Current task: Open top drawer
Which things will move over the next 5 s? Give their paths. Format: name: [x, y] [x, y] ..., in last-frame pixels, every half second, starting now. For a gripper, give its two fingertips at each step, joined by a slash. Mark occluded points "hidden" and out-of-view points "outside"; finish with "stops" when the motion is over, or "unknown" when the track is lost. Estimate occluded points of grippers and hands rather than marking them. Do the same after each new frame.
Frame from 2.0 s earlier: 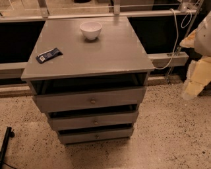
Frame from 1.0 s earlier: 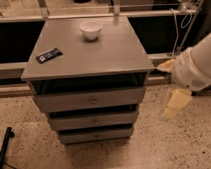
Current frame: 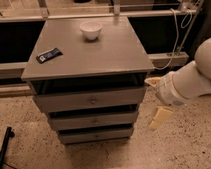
robot gripper: [145, 81]/[151, 129] [142, 86]/[149, 132] [134, 89]/[141, 132] [128, 92]/[134, 133] [126, 97]/[130, 135] [122, 91]/[129, 129] [115, 85]/[125, 121] [113, 85]/[123, 118] [114, 85]/[122, 114] [116, 85]/[122, 111] [117, 87]/[122, 112]

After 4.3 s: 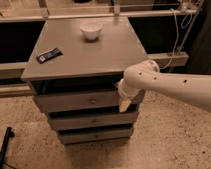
gray wooden drawer: [90, 94] [90, 94] [90, 95] [90, 96] [90, 96] [90, 97] [90, 97] stops
robot gripper: [115, 85]/[122, 111] [117, 86]/[122, 112] [118, 88]/[123, 112] [119, 89]/[123, 113] [119, 89]/[123, 113] [119, 90]/[123, 113] [120, 91]/[124, 115] [122, 95]/[126, 112] [126, 103]/[127, 106] stops

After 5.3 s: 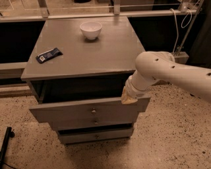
gray wooden drawer: [90, 99] [90, 99] [90, 99] [90, 99] [90, 99] [90, 100] [91, 101] [91, 101] [91, 101] [91, 104] [91, 106]
robot gripper: [122, 101]/[123, 103] [122, 90]/[128, 110] [122, 84]/[131, 115] [122, 85]/[131, 117] [121, 94]/[127, 118] [121, 96]/[128, 118] [123, 99]/[130, 119] [124, 100]/[130, 116] [124, 100]/[127, 108] [126, 105]/[128, 107] [127, 103]/[129, 105]

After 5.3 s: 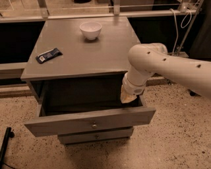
gray wooden drawer: [91, 106] [91, 106] [91, 106] [91, 108] [91, 110] [91, 110] [91, 110] [91, 110] [91, 113] [90, 116] [91, 119]
robot gripper: [121, 100]/[123, 102] [114, 103]/[116, 105] [111, 107]/[112, 109] [110, 111]/[112, 113] [110, 114]/[112, 116] [100, 115]/[102, 117] [93, 116]/[95, 118] [92, 118]/[94, 120] [93, 122]/[95, 124] [94, 128]/[96, 130] [95, 132]/[97, 134]

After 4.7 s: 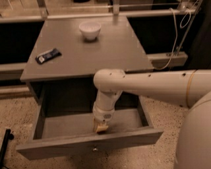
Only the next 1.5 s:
gray wooden drawer: [91, 117] [91, 120] [91, 122] [92, 123]
robot gripper: [94, 130]/[97, 132] [95, 133]/[97, 135] [103, 135]/[105, 138] [110, 136]/[113, 139]

